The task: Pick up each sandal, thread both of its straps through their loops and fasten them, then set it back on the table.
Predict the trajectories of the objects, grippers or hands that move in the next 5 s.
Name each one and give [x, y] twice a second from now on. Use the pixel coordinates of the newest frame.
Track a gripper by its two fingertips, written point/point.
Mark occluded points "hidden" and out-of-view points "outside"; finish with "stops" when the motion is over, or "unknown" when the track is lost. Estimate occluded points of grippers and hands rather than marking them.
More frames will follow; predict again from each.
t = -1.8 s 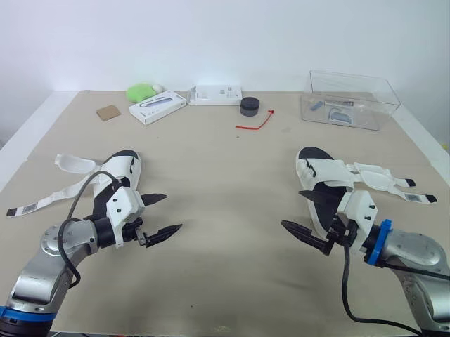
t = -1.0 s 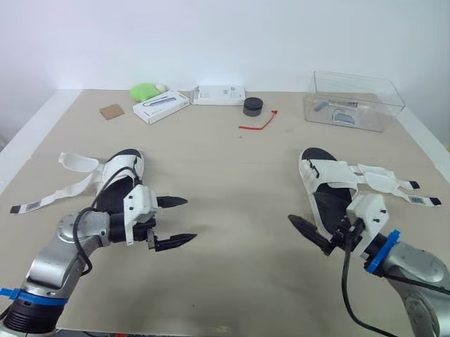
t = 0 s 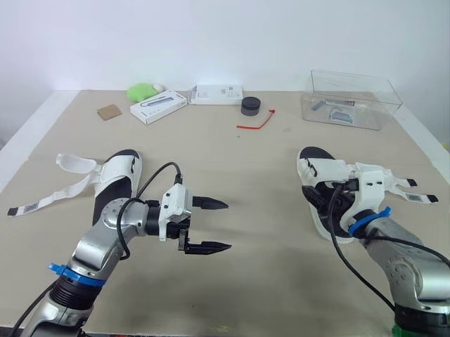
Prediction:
white and black sandal: [328, 191] [328, 191] [317, 191] [277, 211] [249, 226] [247, 227] [248, 227] [248, 227] [245, 226] [245, 225] [245, 219]
left gripper: [229, 206]/[232, 246] [227, 208]/[232, 247] [224, 206]/[230, 245] [217, 204]/[220, 242] [203, 207]/[206, 245] [198, 214]/[200, 244] [200, 223]/[202, 239] [201, 231]/[202, 235] stops
right gripper: [328, 180]/[302, 187] [314, 179]/[288, 187] [305, 184]/[288, 189] [280, 216]/[271, 227] [260, 238]/[254, 250] [256, 225]/[250, 233] [255, 202]/[251, 204] [253, 181]/[249, 177] [246, 171]/[238, 163] [243, 163]/[240, 160] [242, 158]/[241, 156]

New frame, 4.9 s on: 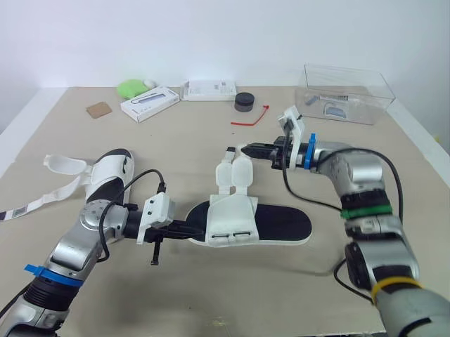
right gripper: [243, 151]/[240, 149] [240, 184]/[241, 185] [238, 201]/[242, 209] [244, 196]/[247, 216] [253, 212]/[249, 233] [236, 242]/[230, 255] [228, 249]/[223, 254] [237, 224]/[234, 223] [244, 202]/[241, 201] [245, 202]/[242, 200] [243, 206]/[240, 205]

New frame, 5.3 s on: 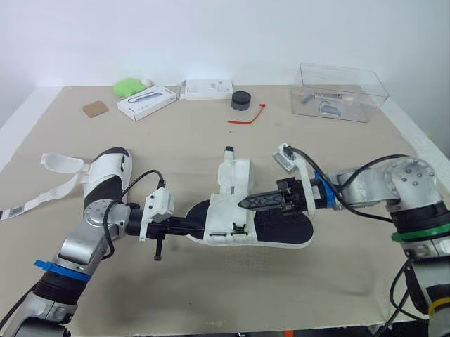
white and black sandal: [246, 220] [248, 224] [250, 227] [252, 230] [254, 235] [254, 236] [254, 238] [253, 234] [247, 224] [242, 210] [239, 205]
left gripper: [203, 225]/[205, 229] [204, 225]/[205, 229] [204, 225]/[205, 228] [205, 225]/[206, 228] [205, 223]/[207, 227] [205, 222]/[206, 227] [205, 221]/[206, 226] [204, 219]/[205, 223] [202, 214]/[203, 218] [201, 212]/[202, 216] [200, 211]/[201, 215]
right gripper: [241, 206]/[238, 204] [242, 211]/[238, 210] [243, 217]/[239, 216] [240, 218]/[236, 218] [240, 224]/[236, 223] [240, 230]/[235, 233] [241, 236]/[234, 243] [247, 240]/[241, 252] [242, 240]/[235, 254] [244, 224]/[236, 237] [240, 218]/[232, 229]

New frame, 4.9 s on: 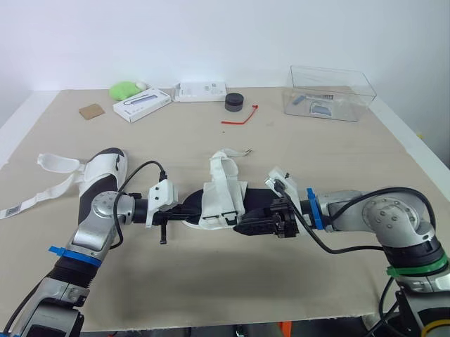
right gripper: [241, 218]/[233, 229] [238, 220]/[230, 231] [232, 227]/[224, 244] [233, 225]/[225, 241] [233, 224]/[226, 239] [233, 223]/[224, 237] [229, 226]/[224, 232] [230, 253]/[227, 255] [233, 279]/[231, 281] [242, 267]/[239, 285] [245, 231]/[246, 269]

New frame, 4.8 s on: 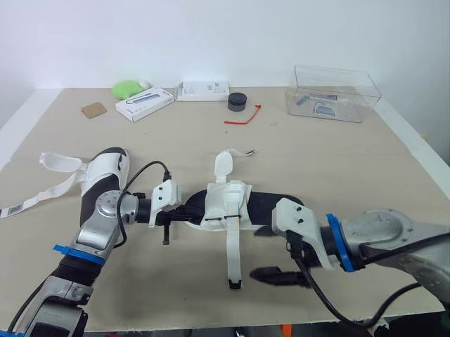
right gripper: [253, 234]/[249, 275] [234, 228]/[241, 262] [220, 221]/[235, 247] [224, 207]/[233, 224] [228, 193]/[231, 202] [232, 182]/[231, 184] [235, 181]/[233, 183] [233, 180]/[231, 183] [233, 182]/[231, 184] [235, 180]/[233, 182] [237, 178]/[236, 180]

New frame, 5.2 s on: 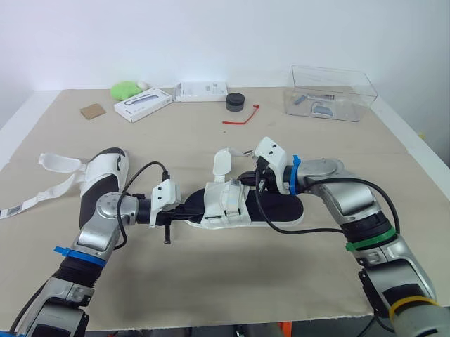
right gripper: [238, 177]/[237, 180] [263, 126]/[245, 136] [225, 161]/[216, 162] [204, 161]/[195, 160] [200, 138]/[192, 133] [200, 142]/[198, 140] [207, 171]/[210, 174] [203, 176]/[211, 181] [206, 178]/[217, 190] [226, 183]/[233, 207] [231, 215]/[227, 235]

